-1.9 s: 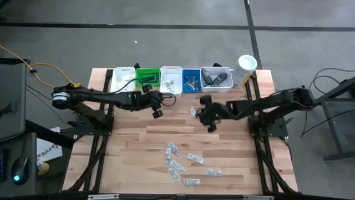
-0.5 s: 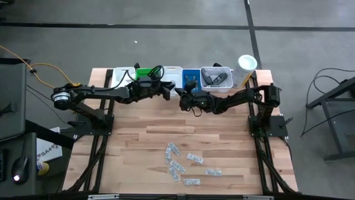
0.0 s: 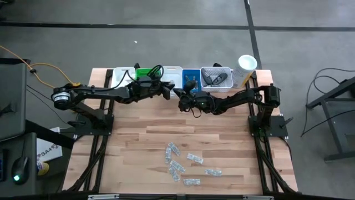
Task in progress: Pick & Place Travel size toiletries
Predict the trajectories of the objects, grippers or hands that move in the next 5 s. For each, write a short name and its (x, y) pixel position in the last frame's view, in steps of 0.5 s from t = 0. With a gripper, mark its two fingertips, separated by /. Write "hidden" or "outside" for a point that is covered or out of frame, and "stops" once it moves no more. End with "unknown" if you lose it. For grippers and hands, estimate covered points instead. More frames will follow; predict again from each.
robot's left gripper: (172, 82)/(175, 84) (172, 85)/(173, 85) (171, 83)/(171, 83) (168, 78)/(168, 78) (170, 76)/(171, 77) (169, 73)/(173, 77) (166, 83)/(169, 88) (160, 92)/(163, 97) (159, 94)/(161, 99) stops
robot's right gripper: (174, 89)/(174, 89) (173, 90)/(173, 90) (174, 92)/(175, 87) (184, 93)/(186, 83) (190, 93)/(192, 84) (195, 100)/(199, 91) (198, 121)/(201, 112) (194, 145)/(194, 134) (197, 161)/(193, 151) (201, 159)/(194, 153) (198, 159)/(190, 154)

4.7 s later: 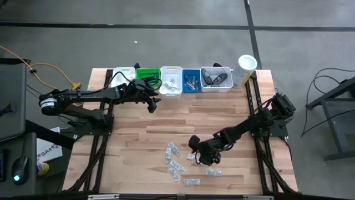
small white toiletry sachet: (195, 158) hidden hidden hidden hidden hidden hidden (170, 98) (168, 97) (167, 97) (167, 94)
robot's left gripper: (159, 94)/(161, 99) (159, 94)/(161, 99) (158, 95)/(161, 100) (158, 95)/(161, 100) (158, 95)/(161, 100) (160, 97)/(162, 102) (163, 97)/(165, 101) (167, 95)/(168, 98) (167, 94)/(169, 98) (168, 96)/(168, 96) (167, 95)/(167, 95)
robot's right gripper: (200, 159)/(192, 153) (200, 159)/(192, 156) (202, 162)/(193, 158) (203, 162)/(198, 159) (201, 159)/(201, 159) (192, 142)/(192, 142) (179, 118)/(179, 118) (174, 105)/(174, 105) (169, 101)/(169, 101) (169, 100)/(169, 100) (169, 106)/(168, 102)

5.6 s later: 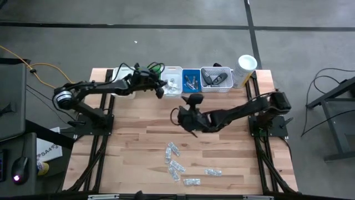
robot's left gripper: (167, 83)/(167, 83) (170, 82)/(171, 84) (169, 81)/(171, 86) (169, 83)/(171, 87) (166, 81)/(167, 84) (161, 85)/(162, 89) (161, 87)/(162, 91) (161, 87)/(161, 91) (160, 88)/(161, 92) (165, 92)/(166, 96) (167, 100)/(166, 105)
robot's right gripper: (180, 105)/(183, 97) (191, 118)/(193, 109) (204, 140)/(206, 131) (206, 161)/(206, 151) (204, 168)/(212, 167) (208, 171)/(217, 171) (210, 174)/(217, 175) (214, 176)/(219, 177) (215, 171)/(215, 171) (205, 139)/(205, 139) (194, 131)/(194, 131)

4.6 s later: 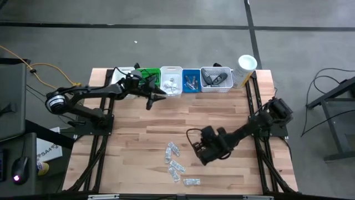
small white toiletry sachet: hidden (187, 123) (181, 113) (174, 108) (171, 109) (170, 109) (170, 109) (170, 109) (170, 107) (169, 99) (169, 88)
robot's left gripper: (166, 94)/(166, 98) (168, 102)/(166, 108) (173, 104)/(170, 114) (173, 105)/(171, 114) (173, 105)/(170, 114) (172, 107)/(170, 112) (172, 107)/(169, 116) (172, 106)/(170, 113) (170, 110)/(170, 110) (169, 104)/(169, 104) (168, 84)/(168, 84)
robot's right gripper: (203, 136)/(203, 136) (193, 129)/(193, 129) (186, 110)/(186, 110) (176, 109)/(176, 109) (172, 111)/(172, 111) (172, 111)/(172, 110) (174, 108)/(174, 108) (173, 109)/(173, 109) (172, 109)/(172, 109) (176, 109)/(178, 104) (184, 112)/(190, 103)

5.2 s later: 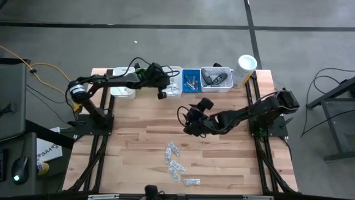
small white toiletry sachet: (174, 148) (174, 148) (174, 148) (174, 148) (174, 148) (174, 148) (174, 148) (174, 148) (174, 148) (173, 147) (170, 137)
robot's left gripper: (169, 83)/(170, 84) (170, 80)/(171, 87) (165, 88)/(166, 93) (162, 116)/(161, 120) (166, 135)/(164, 139) (171, 136)/(171, 141) (174, 139)/(175, 147) (171, 140)/(174, 147) (171, 139)/(173, 147) (168, 140)/(169, 142) (170, 136)/(170, 136)
robot's right gripper: (184, 113)/(190, 105) (188, 118)/(193, 110) (190, 126)/(195, 118) (185, 144)/(189, 136) (188, 156)/(192, 147) (190, 159)/(194, 151) stops

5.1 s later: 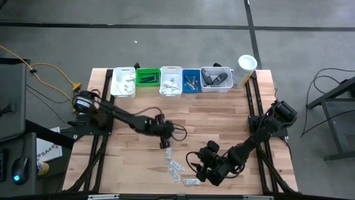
small white toiletry sachet: (170, 135) hidden (170, 87) (172, 87) stops
robot's left gripper: (171, 132)/(171, 132) (170, 99)/(170, 99) (168, 80)/(168, 80) (166, 78)/(168, 83) (164, 81)/(166, 86) (164, 93)/(164, 98) (158, 104)/(159, 109) (156, 120)/(155, 125) (155, 130)/(154, 135) (158, 148)/(155, 154) (168, 150)/(165, 160)

